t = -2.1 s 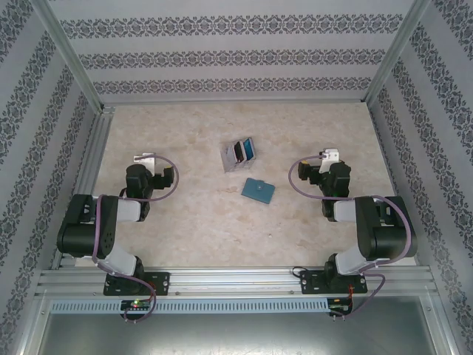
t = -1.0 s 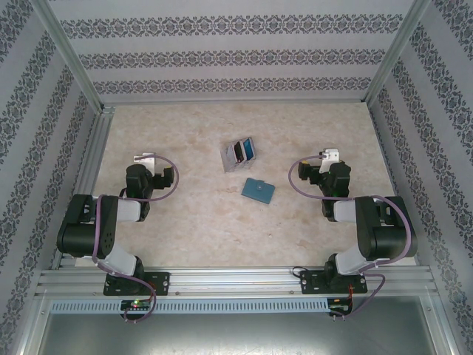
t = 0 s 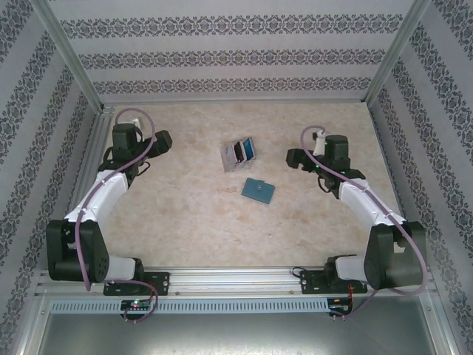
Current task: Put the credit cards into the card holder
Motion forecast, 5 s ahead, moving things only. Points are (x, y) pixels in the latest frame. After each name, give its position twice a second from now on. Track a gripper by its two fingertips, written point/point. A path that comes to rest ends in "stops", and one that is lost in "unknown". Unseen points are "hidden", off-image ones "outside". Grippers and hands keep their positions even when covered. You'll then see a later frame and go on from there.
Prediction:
teal card holder wallet: (258, 191) (258, 191) (258, 191) (258, 191) (258, 191) (258, 191) (258, 192) (260, 175) (261, 164) stops
robot's left gripper: (143, 145)/(166, 137) (180, 153)/(198, 142) (200, 161)/(220, 152) (207, 162)/(226, 152) (210, 173)/(229, 163) (208, 173)/(227, 164) (208, 172)/(226, 163) (221, 172)/(236, 165) (232, 160)/(243, 154) (238, 166)/(248, 169) (251, 159)/(258, 166)
robot's right gripper: (291, 154)/(313, 157) (263, 157)/(284, 156) (252, 151)/(271, 151) (248, 151)/(266, 152) (258, 176)/(272, 176) (256, 186)/(268, 185) (260, 188)/(262, 187) (263, 164)/(264, 164) (264, 155)/(264, 156) stops

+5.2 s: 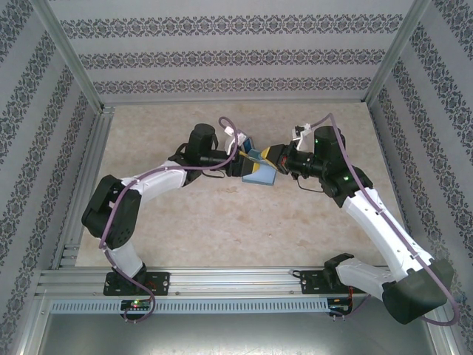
teal card holder wallet: (260, 168) (260, 166) (255, 175) (251, 183) (257, 184) (261, 195) (255, 205) (254, 208) (256, 208) stops
robot's left gripper: (256, 162)/(259, 167) (257, 167)/(258, 168) (250, 180)/(250, 181) (248, 182)/(249, 182) (237, 170)/(244, 174) (216, 164)/(226, 162) (206, 176)/(215, 172) (207, 182)/(216, 178) (219, 193)/(226, 190) (230, 201)/(236, 200) (238, 201)/(242, 200)
robot's right gripper: (262, 156)/(263, 156) (271, 158)/(276, 163) (279, 163)/(293, 163) (259, 174)/(267, 172) (267, 170)/(268, 170) (272, 190)/(273, 190) (260, 195)/(261, 196) (266, 203)/(267, 204) (269, 203)/(271, 204) stops

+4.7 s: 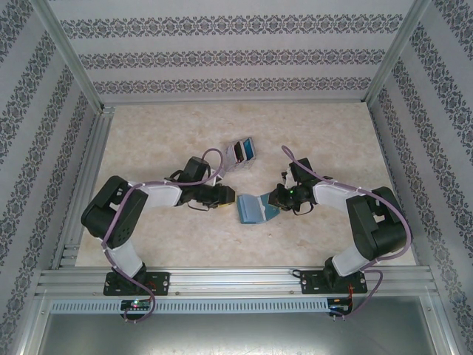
teal card holder wallet: (258, 208) (259, 207) (256, 197) (236, 212) (229, 212) (229, 212) (229, 212) (230, 207) (231, 203) (233, 205) (235, 205)
robot's left gripper: (232, 202)/(237, 201) (239, 201)/(241, 200) (242, 187)/(242, 187) (224, 194)/(224, 194) (217, 195)/(218, 195) (220, 194)/(220, 194) (215, 197)/(215, 197) (219, 190)/(219, 190) (219, 189)/(219, 189) (215, 196)/(215, 196) (214, 196)/(215, 196)
robot's right gripper: (269, 203)/(272, 204) (269, 202)/(271, 204) (266, 199)/(274, 203) (261, 188)/(270, 191) (244, 203)/(252, 205) (222, 196)/(229, 200) (217, 199)/(225, 202) (217, 204)/(225, 206) (232, 204)/(240, 206) (245, 198)/(254, 200) (236, 205)/(245, 206)

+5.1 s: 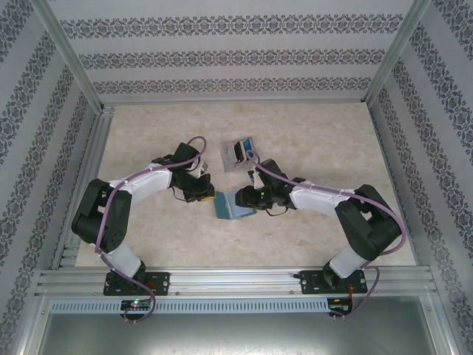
robot's left gripper: (214, 197)/(214, 197) (212, 200)/(212, 200) (208, 206)/(213, 203) (201, 202)/(211, 197) (199, 164)/(208, 159) (210, 163)/(218, 158) (214, 165)/(222, 160) (216, 165)/(223, 160) (216, 166)/(223, 161) (220, 171)/(227, 167) (222, 171)/(229, 166)
robot's right gripper: (237, 202)/(246, 204) (249, 177)/(257, 180) (254, 144)/(263, 147) (249, 145)/(258, 148) (242, 143)/(251, 146) (239, 147)/(248, 149) (239, 147)/(248, 149) (239, 144)/(247, 146) (241, 145)/(250, 147) (237, 148)/(248, 148) (236, 148)/(247, 148)

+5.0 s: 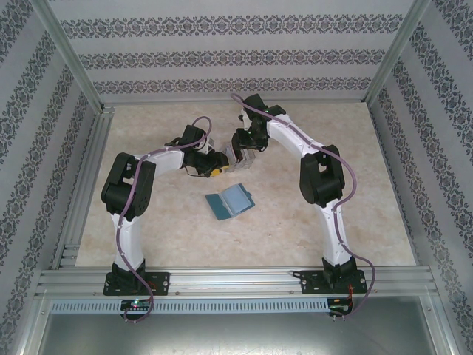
clear rack with cards: (238, 155) (238, 155) (238, 154) (238, 154) (239, 154) (239, 154) (242, 153) (244, 153) (244, 152) (244, 153) (248, 152)
blue credit card: hidden hidden hidden hidden (248, 148) (248, 147) (252, 147) (253, 146) (253, 146) (253, 146) (259, 146)
robot's right gripper: (236, 148)/(247, 148) (237, 147)/(246, 147) (241, 147)/(246, 147) (247, 144)/(247, 144) (244, 146)/(257, 146) (246, 148)/(259, 147) (251, 147)/(263, 146) (253, 146)/(263, 145) (252, 145)/(264, 144) (253, 147)/(265, 146) (259, 146)/(269, 146)

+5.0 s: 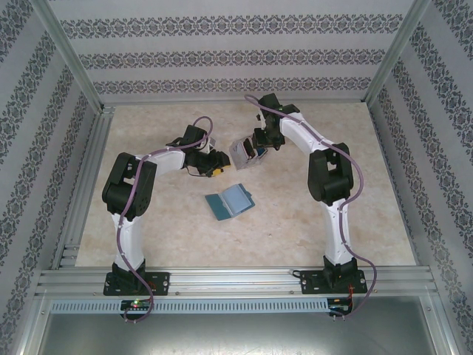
blue credit card: (259, 146) (260, 145) (262, 144) (264, 143) (266, 141) stops
robot's right gripper: (259, 146)/(269, 146) (262, 144)/(269, 144) (264, 142)/(268, 142) (267, 142)/(270, 142) (269, 139)/(270, 139) (269, 140)/(272, 140) (270, 142)/(273, 143) (276, 140)/(279, 141) (275, 141)/(279, 142) (273, 142)/(279, 143) (275, 142)/(275, 142)

